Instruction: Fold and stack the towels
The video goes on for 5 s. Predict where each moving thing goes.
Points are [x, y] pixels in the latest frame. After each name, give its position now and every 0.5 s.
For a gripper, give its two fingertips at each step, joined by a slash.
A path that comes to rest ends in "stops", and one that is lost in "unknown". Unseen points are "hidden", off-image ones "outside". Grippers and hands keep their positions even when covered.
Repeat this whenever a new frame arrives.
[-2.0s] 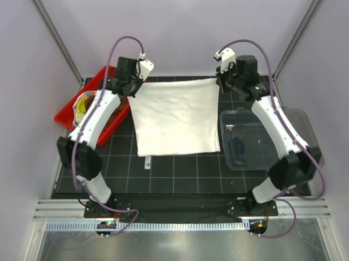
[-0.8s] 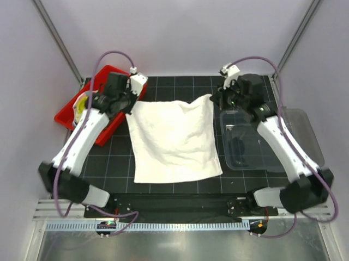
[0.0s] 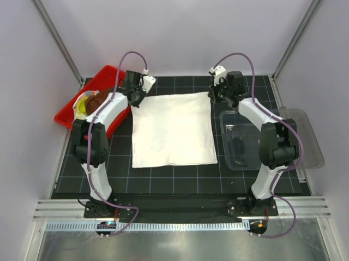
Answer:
white towel: [173, 130] [174, 134] [174, 141] [174, 144] [174, 146] [174, 147] stops
robot's left gripper: [137, 102]/[137, 102] [135, 106]/[135, 106] [134, 120]/[134, 120] [134, 127]/[134, 127] [135, 138]/[135, 138] [129, 141]/[134, 142] [138, 137]/[147, 136] [130, 157]/[139, 154] [118, 156]/[129, 148] [120, 160]/[129, 149] [109, 159]/[116, 146]
robot's right gripper: [210, 95]/[210, 95] [215, 103]/[215, 102] [215, 119]/[215, 119] [216, 128]/[216, 128] [215, 138]/[215, 138] [214, 144]/[218, 142] [201, 137]/[206, 137] [201, 154]/[206, 153] [204, 153]/[208, 153] [211, 153]/[215, 152] [208, 156]/[212, 156]

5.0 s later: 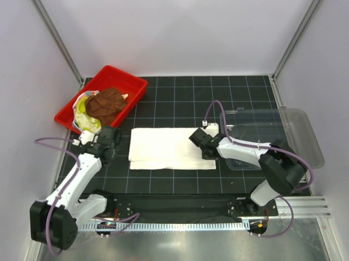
white towel: [173, 148] [159, 147] [155, 146] [155, 146] [155, 146] [155, 146] [155, 146] [155, 146] [155, 149] [157, 153] [157, 153]
robot's left gripper: [109, 158]/[116, 146] [102, 156]/[109, 144] [109, 158]/[118, 147] [113, 160]/[121, 151] [113, 159]/[121, 150] [113, 161]/[121, 152] [116, 159]/[118, 156] [114, 148]/[114, 148] [112, 154]/[112, 154] [118, 168]/[118, 168] [111, 152]/[111, 152]
robot's right gripper: [208, 156]/[212, 156] [194, 150]/[198, 150] [192, 145]/[199, 146] [196, 151]/[203, 154] [194, 152]/[197, 153] [195, 152]/[196, 152] [195, 152]/[196, 152] [195, 147]/[196, 147] [196, 147]/[197, 148] [200, 163]/[201, 163] [199, 150]/[200, 150]

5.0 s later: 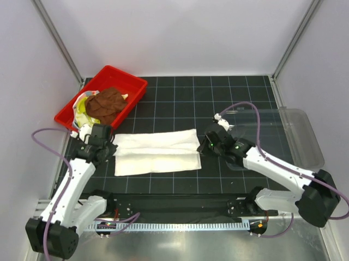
white towel: [157, 153] [157, 156] [158, 158] [158, 158] [158, 158] [157, 158] [158, 158] [182, 153] [208, 145] [226, 138] [236, 135]
robot's left gripper: [112, 151]/[112, 151] [117, 175]/[117, 175] [114, 146]/[120, 139] [118, 152]/[128, 146] [118, 159]/[128, 153] [118, 161]/[128, 154] [118, 160]/[128, 154] [112, 137]/[123, 131] [131, 148]/[141, 142] [141, 150]/[150, 143] [141, 141]/[150, 135]
robot's right gripper: [199, 150]/[200, 150] [202, 172]/[202, 172] [195, 160]/[199, 160] [186, 157]/[192, 157] [190, 150]/[204, 149] [186, 155]/[199, 154] [190, 156]/[191, 156] [211, 145]/[212, 145] [234, 133]/[235, 133] [258, 128]/[259, 128] [275, 125]/[277, 125]

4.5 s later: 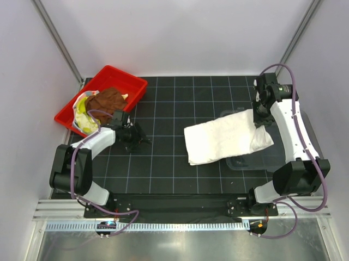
white towel: [227, 137] [237, 135] [246, 133] [253, 131] [254, 133] [260, 133] [266, 136] stops
robot's left gripper: [141, 150]/[150, 143] [141, 140]/[150, 134] [144, 131]/[153, 125] [145, 123]/[155, 117] [147, 121]/[157, 114] [148, 121]/[157, 115] [149, 119]/[158, 112] [144, 118]/[154, 112] [142, 122]/[152, 116] [141, 123]/[151, 116] [140, 124]/[150, 118]
robot's right gripper: [259, 128]/[261, 128] [276, 124]/[277, 125] [287, 127]/[288, 127] [291, 127]/[293, 127] [290, 129]/[291, 130] [298, 130]/[300, 130] [296, 126]/[303, 127] [283, 107]/[300, 110] [255, 139]/[259, 141] [241, 147]/[244, 149] [235, 144]/[240, 148]

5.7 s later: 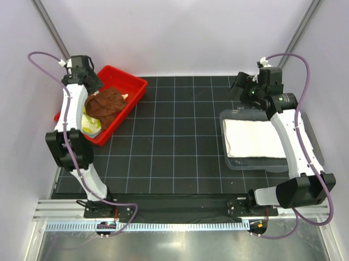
brown towel: [106, 106] [106, 106] [107, 93] [123, 109] [144, 133] [165, 157] [171, 164] [171, 164] [171, 162] [172, 158] [173, 157]
robot's left gripper: [89, 96]/[99, 88] [99, 105]/[100, 105] [104, 80]/[104, 80] [149, 93]/[149, 93] [149, 145]/[153, 143] [136, 147]/[147, 144] [141, 161]/[151, 157] [142, 161]/[151, 158] [141, 153]/[152, 149] [145, 125]/[157, 125] [164, 142]/[171, 149]
robot's right gripper: [227, 94]/[245, 101] [218, 94]/[234, 101] [211, 98]/[227, 104] [200, 108]/[216, 109] [187, 156]/[195, 153] [194, 181]/[201, 179] [192, 195]/[199, 190] [192, 191]/[198, 186] [193, 187]/[193, 187] [199, 144]/[199, 144] [198, 137]/[198, 137]

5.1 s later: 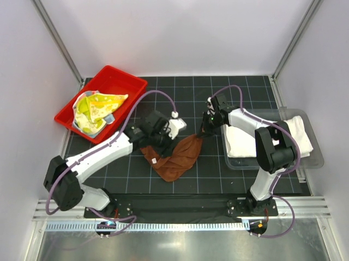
brown towel: [173, 157] [173, 157] [173, 157] [174, 153] [176, 146] [183, 114] [184, 133] [192, 142] [167, 138] [170, 123] [173, 118]
robot's left gripper: [166, 147]/[171, 154] [167, 163]/[169, 167] [158, 160]/[163, 167] [161, 163]/[161, 163] [167, 131]/[167, 131] [144, 88]/[144, 88] [142, 117]/[142, 117] [148, 102]/[148, 102] [140, 88]/[140, 88] [153, 80]/[153, 80] [136, 104]/[136, 104]
robot's right gripper: [198, 137]/[198, 137] [196, 135]/[196, 135] [197, 139]/[197, 139] [198, 138]/[198, 138] [207, 111]/[207, 111] [213, 70]/[213, 70] [228, 113]/[228, 113] [233, 85]/[233, 85] [196, 83]/[196, 83] [196, 76]/[196, 76] [224, 103]/[224, 103]

